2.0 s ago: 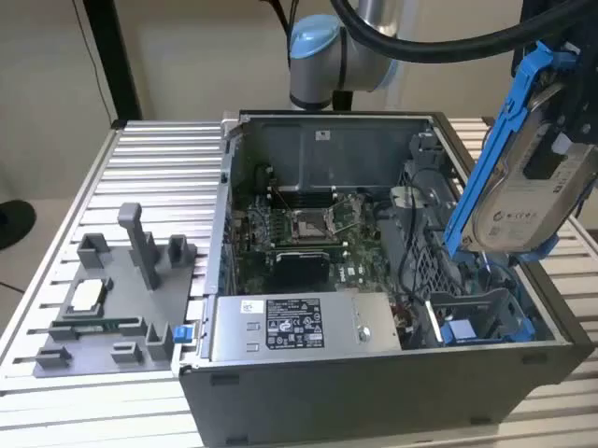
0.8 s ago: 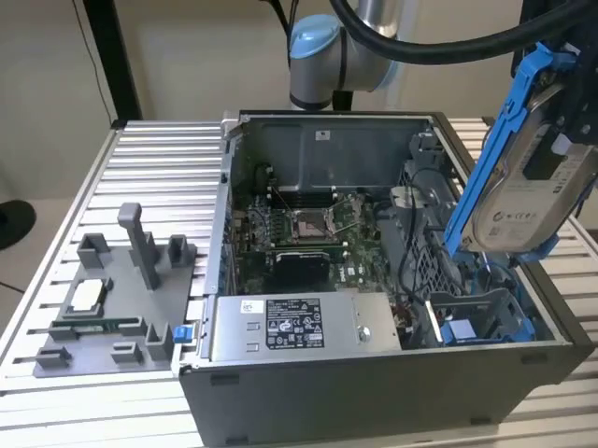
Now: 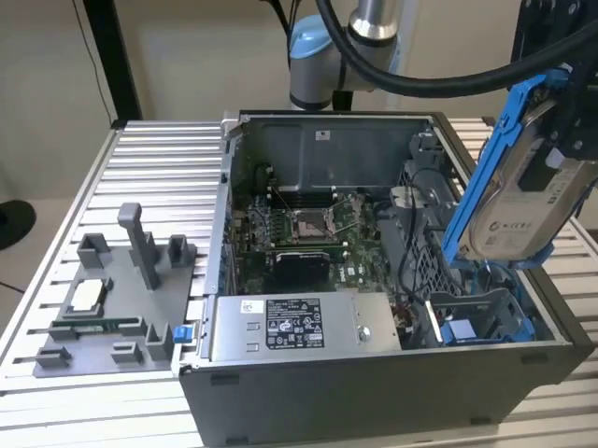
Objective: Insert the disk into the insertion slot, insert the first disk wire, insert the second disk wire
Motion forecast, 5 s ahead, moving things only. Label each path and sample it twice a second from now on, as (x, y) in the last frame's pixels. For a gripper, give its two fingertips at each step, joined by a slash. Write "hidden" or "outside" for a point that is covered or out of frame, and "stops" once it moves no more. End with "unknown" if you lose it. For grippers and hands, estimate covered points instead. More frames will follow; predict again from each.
hard disk in blue caddy: (534, 177) (531, 187) (530, 193) (529, 200) (528, 205) (527, 210) (525, 215) (524, 221) (523, 225) (521, 230) (519, 234)
black Robotiq gripper: (527, 176)/(531, 188) (525, 186)/(528, 198) (523, 193)/(527, 204) (522, 200)/(526, 211) (521, 205)/(525, 216) (519, 210)/(523, 221) (518, 215)/(522, 226) (517, 221)/(521, 232) (516, 225)/(520, 236) (514, 230)/(518, 241) (512, 234)/(515, 245)

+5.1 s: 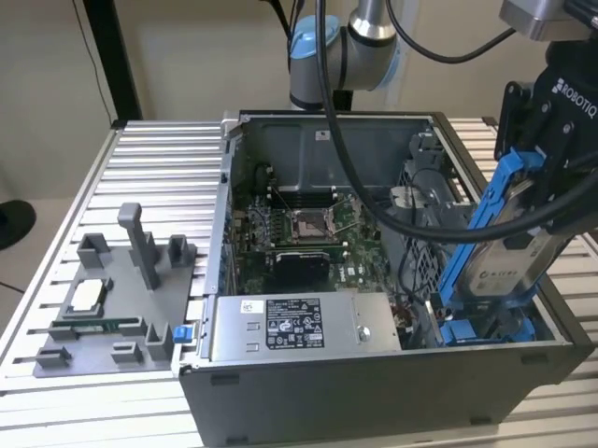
hard disk in blue caddy: (519, 235) (518, 236) (518, 236) (515, 241) (512, 246) (511, 248) (510, 251) (507, 255) (505, 259) (502, 265) (498, 272)
black Robotiq gripper: (511, 235)/(515, 246) (511, 236)/(514, 247) (510, 236)/(514, 247) (507, 241)/(511, 253) (505, 246)/(509, 257) (504, 248)/(508, 259) (502, 250)/(506, 262) (500, 254)/(503, 265) (497, 258)/(500, 269) (493, 264)/(496, 275) (489, 271)/(492, 282)

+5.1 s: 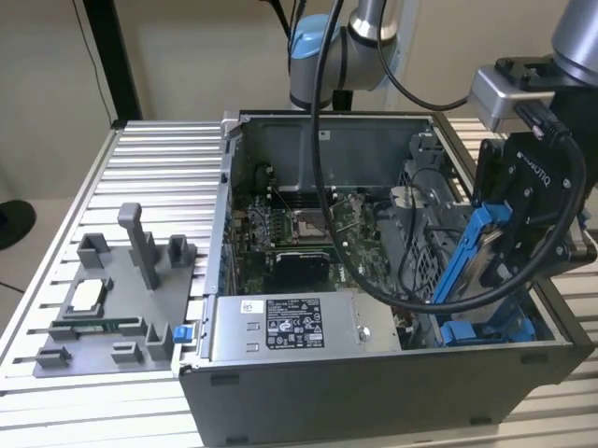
hard disk in blue caddy: (497, 273) (495, 278) (494, 278) (477, 306) (467, 323) stops
black Robotiq gripper: (488, 273)/(491, 284) (485, 277)/(488, 288) (484, 278)/(488, 289) (475, 262)/(495, 294) (470, 252)/(500, 296) (469, 251)/(499, 294) (467, 249)/(493, 285) (466, 235)/(488, 271) (466, 228)/(484, 261) (464, 234)/(476, 257) (464, 238)/(474, 256)

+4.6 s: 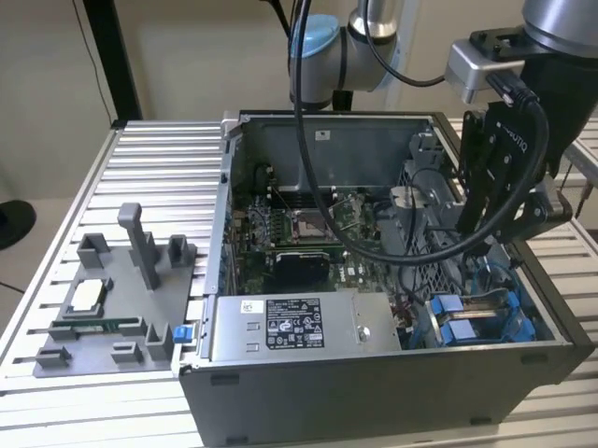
black Robotiq gripper: (463, 235)/(475, 256) (465, 239)/(474, 255) (466, 242)/(473, 255) (467, 246)/(472, 255) (469, 249)/(472, 255) (470, 250)/(473, 256) (470, 250)/(473, 256) (471, 250)/(475, 255) (474, 249)/(477, 255) (478, 249)/(482, 254) (482, 248)/(486, 254)

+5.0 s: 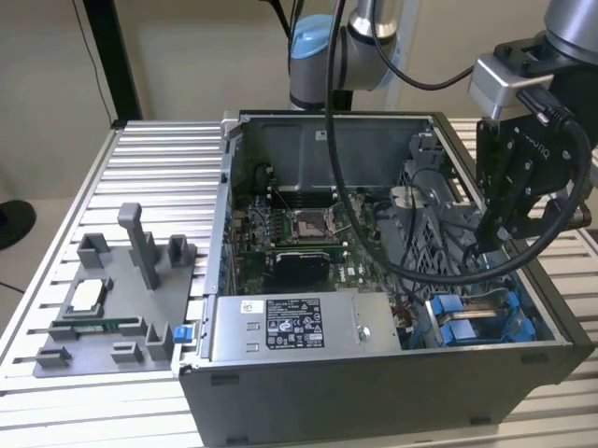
black disk wire: (462, 248) (465, 247) (469, 246) (472, 246) (475, 245) (478, 245) (480, 244) (482, 243) stops
black Robotiq gripper: (482, 248)/(486, 254) (489, 249)/(492, 254) (495, 249)/(498, 255) (501, 251)/(504, 256) (506, 252)/(510, 258) (511, 254)/(514, 259) (513, 255)/(517, 261) (516, 256)/(520, 261) (519, 257)/(522, 262) stops

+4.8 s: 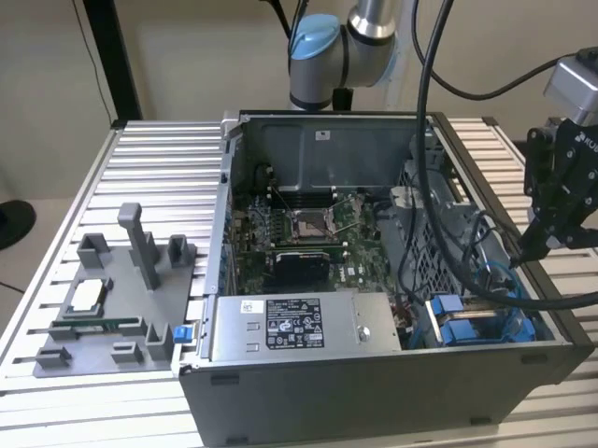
black disk wire: (486, 243) (486, 243) (486, 243) (487, 243) (485, 244) (482, 245) (480, 246) (477, 247) stops
black Robotiq gripper: (522, 258)/(526, 263) (523, 258)/(526, 263) (523, 258)/(527, 263) (523, 258)/(527, 263) (520, 259)/(523, 264) (515, 260)/(519, 265) (510, 261)/(514, 266) (506, 262)/(509, 268) (502, 264)/(506, 269) stops

